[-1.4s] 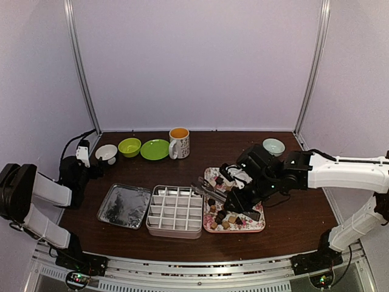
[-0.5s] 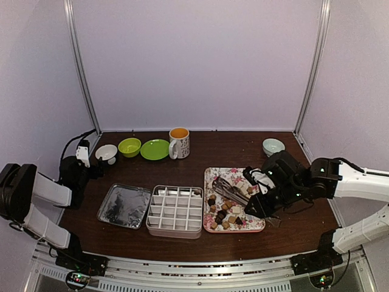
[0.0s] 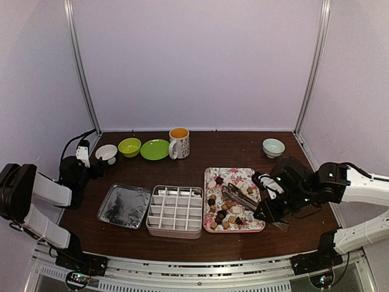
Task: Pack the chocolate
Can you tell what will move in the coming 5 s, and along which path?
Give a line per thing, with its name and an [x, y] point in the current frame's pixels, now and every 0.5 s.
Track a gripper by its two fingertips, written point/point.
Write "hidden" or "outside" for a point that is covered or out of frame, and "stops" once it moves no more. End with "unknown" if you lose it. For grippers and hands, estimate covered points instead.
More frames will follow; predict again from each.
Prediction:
metal tongs: [253, 206] [256, 208] [259, 210] [265, 214] [273, 219] [277, 222] [278, 223] stops
robot's right gripper: [254, 216]/[260, 213] [260, 221]/[266, 218] [260, 220]/[266, 217] [267, 224]/[273, 221] [275, 229]/[281, 225] [278, 232]/[284, 228] [280, 231]/[287, 227] [283, 232]/[290, 227] stops

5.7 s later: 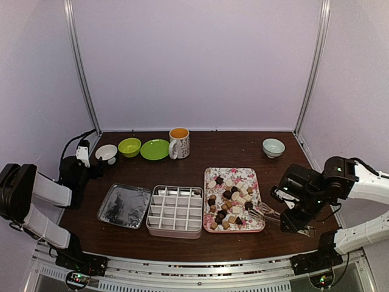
metal tongs: [279, 218] [278, 220] [278, 221] [279, 221] [276, 224] [271, 223] [266, 216] [262, 210] [248, 199] [233, 189] [228, 186]
white chocolate piece: [257, 215] [257, 215] [257, 215] [257, 215] [253, 215] [247, 214] [240, 205] [235, 197] [221, 184] [207, 172] [202, 170]
robot's right gripper: [282, 229]/[290, 223] [282, 232]/[290, 226] [281, 233]/[290, 227] [284, 233]/[291, 227] [281, 235]/[288, 229] [275, 232]/[281, 228] [268, 224]/[274, 220] [266, 220]/[271, 217] [252, 205]/[257, 201] [235, 198]/[241, 195] [230, 196]/[236, 194]

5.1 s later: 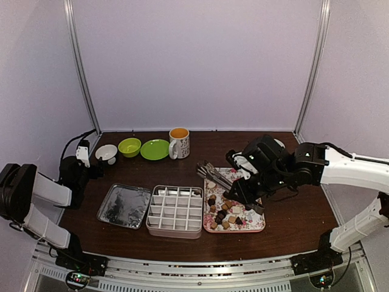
metal tongs: [228, 186] [212, 191] [208, 198] [212, 192] [227, 185] [233, 189] [248, 199] [263, 210] [275, 218] [270, 216] [270, 216]
white chocolate piece: [202, 169] [186, 176] [185, 187] [183, 194] stops
robot's right gripper: [229, 196]/[235, 193] [213, 200]/[219, 197] [208, 207]/[215, 204] [211, 202]/[219, 198] [229, 196]/[237, 192] [231, 197]/[240, 193] [238, 195]/[247, 191] [266, 221]/[274, 216] [276, 228]/[285, 223] [270, 226]/[279, 222] [271, 226]/[278, 223]

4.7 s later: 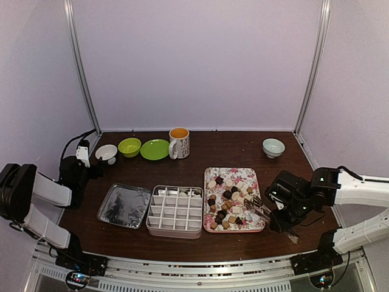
metal tongs: [270, 217] [270, 214] [270, 211] [270, 208] [263, 198] [246, 185] [237, 182] [231, 182] [218, 187] [206, 193] [199, 196]
round dark chocolate: [249, 205] [248, 202] [248, 199] [247, 196] [239, 185] [220, 173] [211, 170] [205, 169] [192, 175] [179, 183] [172, 189]
robot's right gripper: [271, 227]/[279, 224] [271, 224]/[278, 222] [271, 219]/[278, 216] [271, 217]/[277, 214] [265, 207]/[272, 205] [246, 193]/[253, 191] [237, 191]/[243, 189] [234, 189]/[239, 187] [218, 195]/[224, 193] [205, 203]/[210, 201] [198, 205]/[205, 202]

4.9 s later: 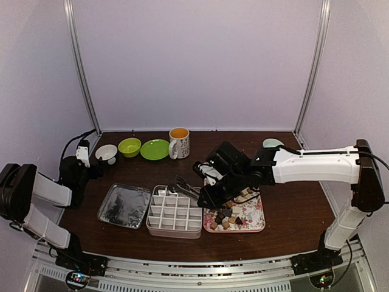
metal tongs: [199, 196] [200, 189] [209, 180] [220, 184] [236, 191] [251, 200] [256, 207] [264, 215] [266, 218] [268, 221] [270, 224]
robot's right gripper: [198, 205]/[205, 202] [197, 203]/[204, 200] [210, 189]/[217, 185] [218, 193]/[226, 189] [241, 203]/[248, 199] [253, 211]/[260, 207] [257, 216]/[264, 212] [266, 225]/[273, 221] [266, 227]/[273, 222] [271, 232]/[278, 227] [273, 231]/[280, 227]

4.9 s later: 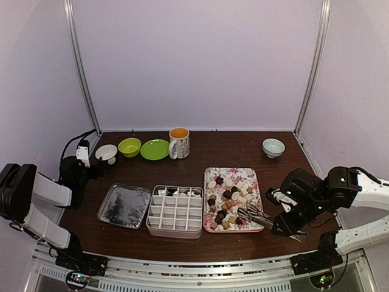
metal tongs: [270, 223] [270, 227] [269, 230] [266, 226] [252, 212] [216, 201] [199, 199] [189, 198] [183, 197] [191, 182] [217, 191]
pyramid-shaped dark chocolate: [238, 221] [238, 221] [238, 220] [236, 214] [219, 199] [185, 187] [170, 184] [161, 184] [160, 190] stops
robot's right gripper: [272, 232]/[279, 228] [272, 235]/[279, 230] [271, 239]/[277, 234] [271, 235]/[275, 232] [255, 219]/[259, 216] [215, 209]/[218, 206] [192, 204]/[196, 202] [185, 207]/[190, 204] [184, 205]/[190, 200] [189, 195]/[196, 190] [218, 202]/[225, 198]

